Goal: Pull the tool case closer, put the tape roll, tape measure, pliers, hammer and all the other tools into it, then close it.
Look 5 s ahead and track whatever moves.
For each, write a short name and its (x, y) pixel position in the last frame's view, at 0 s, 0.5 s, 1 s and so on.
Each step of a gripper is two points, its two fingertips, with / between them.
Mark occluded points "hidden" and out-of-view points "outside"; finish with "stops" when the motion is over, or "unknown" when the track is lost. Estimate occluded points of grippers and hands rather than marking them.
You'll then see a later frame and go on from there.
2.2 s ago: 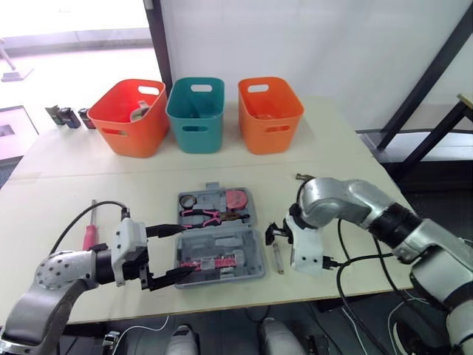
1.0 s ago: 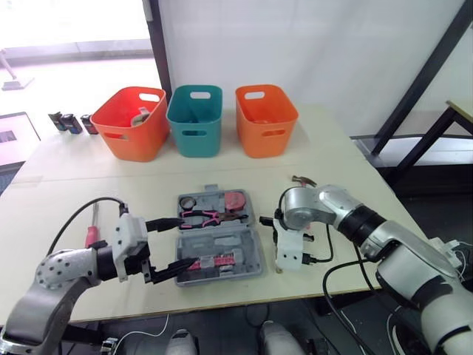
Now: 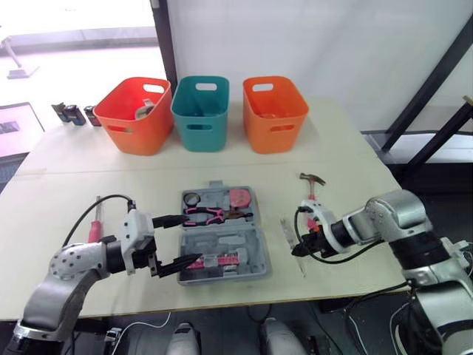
clear tester screwdriver: (293, 246) (288, 243) (287, 244) (285, 244) (285, 244) (265, 232) (230, 213) (214, 224) (209, 234) stops
left gripper: (190, 218)/(203, 253) (190, 219)/(203, 254) (188, 220)/(202, 256) (186, 215)/(200, 251) (186, 213)/(199, 248) (174, 213)/(187, 248) (155, 216)/(169, 248) (150, 224)/(161, 257) stops
right gripper: (292, 251)/(294, 254) (274, 239)/(278, 244) (269, 237)/(291, 234) (273, 243)/(294, 240) (280, 245)/(292, 243) (263, 234)/(269, 231) (230, 216)/(233, 211) (214, 227)/(216, 221) (210, 236)/(211, 230) stops

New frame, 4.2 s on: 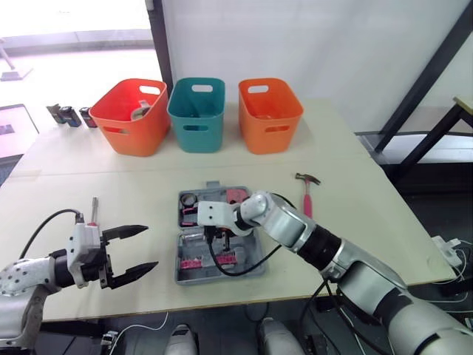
left gripper: (149, 228)/(159, 262) (149, 227)/(159, 261) (150, 226)/(160, 260) (150, 226)/(161, 260) (151, 226)/(161, 260) (152, 226)/(162, 260) (151, 226)/(162, 260) (89, 237)/(109, 264) (29, 246)/(57, 266) (71, 237)/(95, 260) (143, 223)/(161, 253)
right gripper: (210, 237)/(211, 231) (210, 237)/(211, 231) (209, 237)/(211, 230) (208, 236)/(209, 229) (203, 235)/(205, 229) (201, 234)/(202, 229) (194, 214)/(199, 206) (299, 235)/(306, 222) (352, 250)/(370, 232) (333, 226)/(351, 216) (302, 200)/(319, 198)

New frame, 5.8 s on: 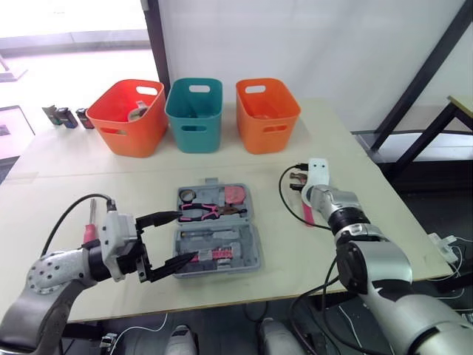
pink-handled hammer: (305, 198) (304, 214) (295, 246) (294, 246) (294, 246) (294, 246) (292, 243) (284, 226) (289, 214) (281, 221) (277, 223)
left gripper: (183, 214)/(199, 251) (180, 212)/(197, 246) (183, 209)/(197, 244) (181, 209)/(194, 245) (181, 212)/(196, 248) (185, 209)/(200, 245) (185, 209)/(200, 243) (185, 208)/(201, 241) (190, 206)/(205, 240) stops
right gripper: (300, 191)/(308, 190) (298, 205)/(305, 203) (288, 234)/(296, 232) (280, 213)/(296, 214) (293, 235)/(299, 218) (284, 229)/(302, 227) (287, 230)/(295, 230) (287, 225)/(290, 221) (289, 226)/(293, 222) (276, 232)/(284, 228) (279, 229)/(298, 222)

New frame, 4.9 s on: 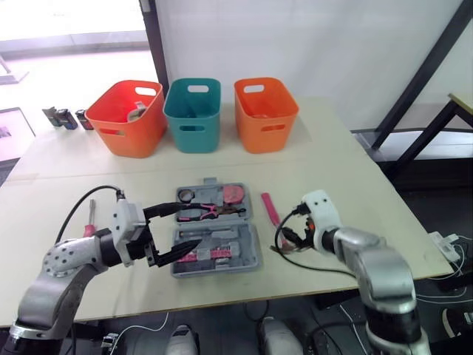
pink-handled hammer: (277, 223) (277, 223) (278, 223) (275, 201) (213, 214) (209, 229) (214, 237) (212, 241) stops
left gripper: (188, 205)/(202, 239) (187, 204)/(202, 238) (187, 204)/(201, 238) (173, 203)/(188, 237) (133, 218)/(147, 250) (127, 225)/(140, 258) (131, 223)/(145, 256) (133, 223)/(146, 256) (134, 224)/(146, 256) (135, 222)/(148, 254) (135, 220)/(148, 252)
right gripper: (282, 229)/(299, 222) (267, 227)/(290, 224) (273, 229)/(287, 226) (278, 212)/(285, 209) (228, 219)/(230, 213) (219, 231)/(221, 225) (223, 238)/(225, 232) (222, 241)/(224, 235) (225, 244)/(226, 237) (214, 237)/(216, 228) (210, 241)/(212, 235)

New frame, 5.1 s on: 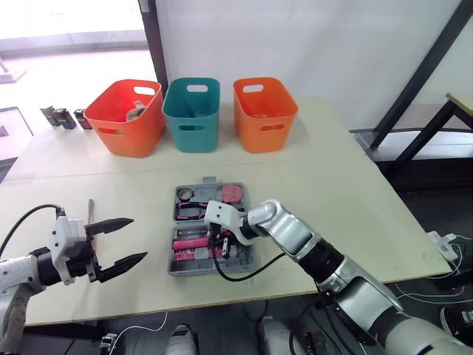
pink-handled screwdriver: (92, 230) (92, 230) (92, 230) (92, 230) (92, 230) (93, 230) (95, 230) (97, 230) (98, 230) (101, 228) (101, 223)
left gripper: (135, 220)/(148, 252) (135, 220)/(148, 251) (134, 218)/(148, 249) (103, 227)/(120, 254) (29, 250)/(50, 272) (19, 254)/(40, 269) (50, 246)/(72, 253) (81, 238)/(103, 238) (90, 234)/(112, 232) (96, 234)/(110, 233) (97, 229)/(107, 229)
right gripper: (210, 242)/(211, 237) (208, 239)/(209, 234) (208, 243)/(210, 238) (248, 243)/(255, 236) (344, 252)/(364, 241) (359, 248)/(382, 232) (320, 236)/(339, 215) (281, 223)/(297, 198) (273, 217)/(289, 193) stops

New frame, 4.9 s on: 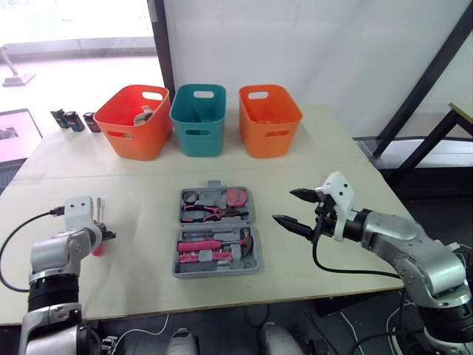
pink-handled screwdriver: (98, 229) (109, 200) (147, 248) (173, 263) (193, 262) (214, 260) stops
left gripper: (94, 237)/(105, 236) (108, 197)/(117, 202) (143, 242)/(146, 255) (168, 257)/(170, 271) (188, 256)/(190, 269) (208, 255)/(211, 267) (211, 256)/(213, 268) (211, 255)/(216, 273) (210, 255)/(216, 273) (210, 256)/(214, 268) (211, 258)/(213, 264)
right gripper: (272, 216)/(289, 192) (285, 217)/(303, 193) (288, 228)/(306, 200) (285, 236)/(300, 206) (279, 244)/(291, 210) (274, 251)/(281, 214) stops

